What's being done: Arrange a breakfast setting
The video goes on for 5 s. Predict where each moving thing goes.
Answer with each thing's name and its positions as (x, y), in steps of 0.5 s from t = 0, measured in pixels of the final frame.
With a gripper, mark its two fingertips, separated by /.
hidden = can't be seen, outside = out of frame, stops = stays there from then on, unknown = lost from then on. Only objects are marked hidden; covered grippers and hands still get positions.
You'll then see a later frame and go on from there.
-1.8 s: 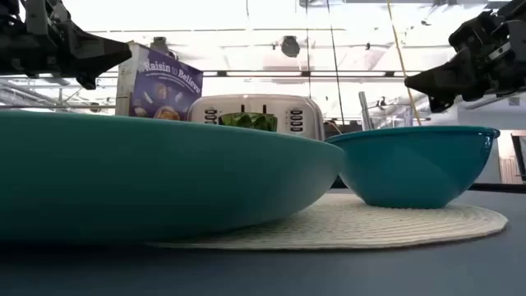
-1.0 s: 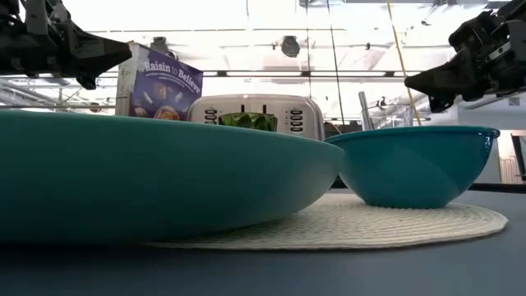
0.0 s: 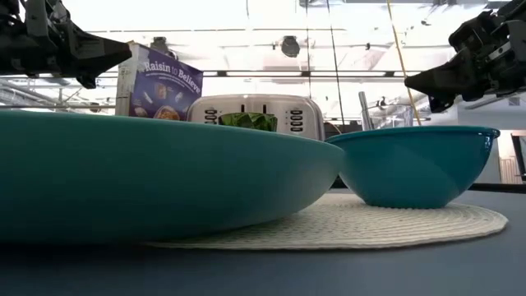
robot's left gripper: (133, 55)/(130, 50) (132, 52)/(130, 45) (134, 63)/(131, 47) (135, 61)/(127, 32) (128, 34)/(118, 5) (128, 48)/(126, 25) (127, 47)/(127, 27) (121, 38)/(126, 21) (111, 58)/(129, 50) (106, 95)/(129, 91) (106, 109)/(131, 103)

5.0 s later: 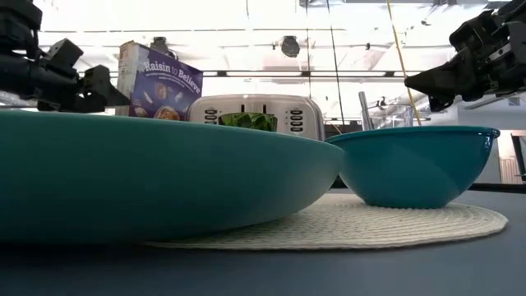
purple cereal box: (159, 108) (159, 108) (159, 108) (156, 108) (155, 108) (149, 108) (143, 107) (152, 83) (169, 44) (188, 24) (209, 14)
robot's left gripper: (106, 109)/(131, 103) (113, 117)/(137, 111) (107, 121)/(135, 119) (115, 127)/(143, 123) (116, 137)/(146, 131) (125, 139)/(145, 136) (132, 137)/(140, 135) (143, 112)/(150, 110) (158, 54)/(165, 52) (169, 30)/(176, 28) (190, 5)/outside
robot's right gripper: (406, 99)/(406, 99) (406, 99)/(406, 99) (406, 99)/(406, 99) (406, 99)/(406, 99) (406, 99)/(406, 99) (406, 99)/(406, 99) (406, 98)/(406, 98) (406, 98)/(406, 98) (406, 98)/(406, 98) (406, 98)/(406, 98) (405, 48)/(404, 48)

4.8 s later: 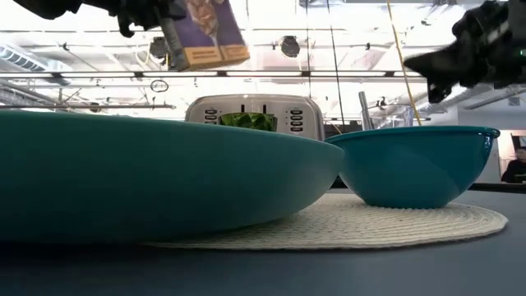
purple cereal box: (200, 16) (224, 12) (248, 9) (270, 13) (275, 16) (275, 16) (275, 16) (275, 16) (277, 13) (281, 9) (287, 4)
robot's left gripper: (181, 17)/(186, 12) outside outside (230, 7)/outside (231, 5)/outside (231, 5)/outside (231, 5)/outside (232, 5)/outside (231, 10)/outside (231, 9)/outside (230, 0)/outside
robot's right gripper: (404, 77)/(404, 77) (412, 20)/(405, 32) outside/(388, 8) outside/(349, 2) outside/(331, 19) outside/(313, 29) (315, 7)/(310, 26) (314, 6)/(311, 20) (315, 1)/(312, 16) outside/(313, 9) outside

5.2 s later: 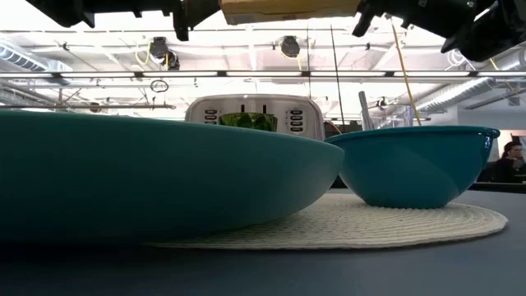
robot's left gripper: (230, 1)/outside outside outside (200, 10)/outside (225, 33)/(224, 12) (260, 21)/outside outside outside outside outside outside

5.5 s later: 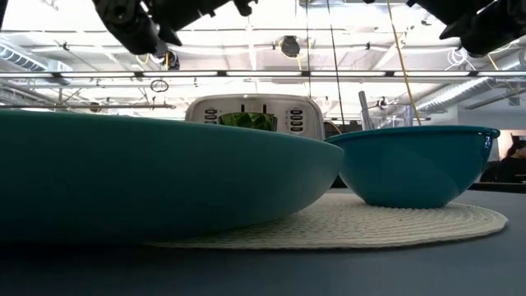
purple cereal box: hidden hidden hidden hidden hidden hidden hidden (271, 1) (259, 4) (243, 9) (231, 12)
robot's left gripper: outside outside outside outside outside outside outside outside outside outside (168, 15)/outside
robot's right gripper: outside outside outside outside outside outside outside outside outside/(361, 5) stops

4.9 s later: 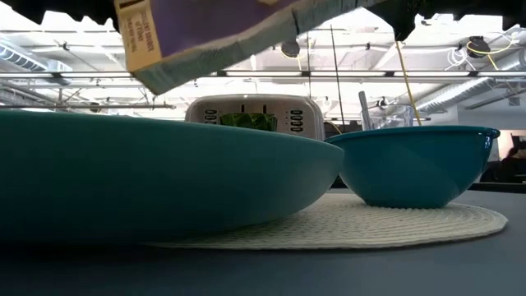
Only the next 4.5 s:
purple cereal box: (230, 12) (236, 13) (240, 12) (245, 16) (253, 23) (255, 33) (246, 41) (250, 33) (251, 28) (251, 24)
robot's left gripper: (169, 13)/outside (159, 11)/outside (155, 14)/outside (156, 15)/outside (172, 13)/outside (176, 15)/outside (172, 18)/outside (174, 16)/outside (176, 1)/outside (175, 3)/outside
robot's right gripper: outside/(361, 5) outside/(361, 5) outside/(361, 5) outside outside outside outside outside stops

